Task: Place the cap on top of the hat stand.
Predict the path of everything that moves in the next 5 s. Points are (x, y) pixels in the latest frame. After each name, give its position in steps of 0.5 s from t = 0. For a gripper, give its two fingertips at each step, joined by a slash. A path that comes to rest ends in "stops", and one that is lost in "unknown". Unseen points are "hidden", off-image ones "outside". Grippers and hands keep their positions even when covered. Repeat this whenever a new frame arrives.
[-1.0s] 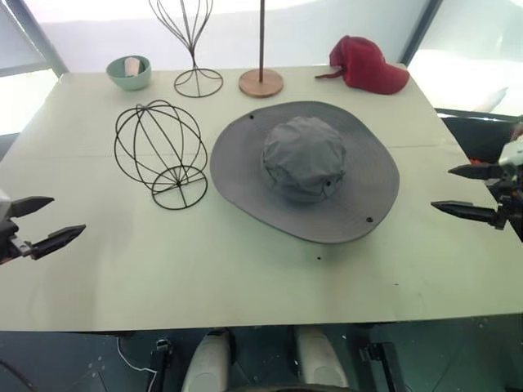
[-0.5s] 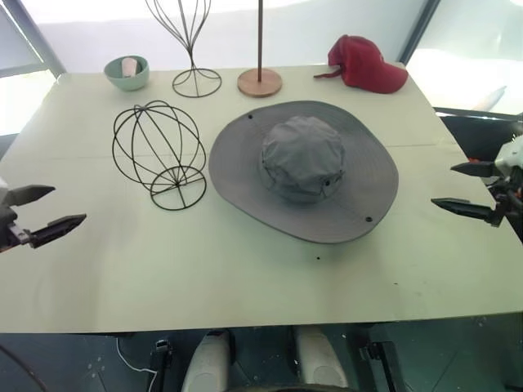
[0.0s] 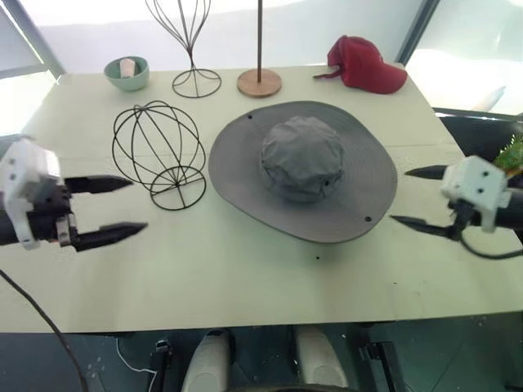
gray wide-brimmed hat: (304, 169) (304, 169) (303, 168) (302, 164) (217, 112) (114, 52) (97, 108) (112, 145) (128, 158) (142, 171) (143, 175)
left gripper: (133, 182)/(149, 225) (182, 194)/(187, 240) (194, 187)/(200, 231) (194, 184)/(202, 227) (136, 172)/(142, 197) (65, 163)/(65, 166) (15, 187)/(16, 190) outside outside outside outside
right gripper: (404, 173)/(389, 216) (352, 202)/(338, 243) (339, 206)/(330, 235) (333, 210)/(333, 217) (277, 122)/(278, 127) (208, 21)/(209, 24) (181, 83)/(182, 86) (193, 140)/(195, 143) (206, 158)/(207, 161) (215, 177)/(217, 181) (218, 180)/(220, 189)

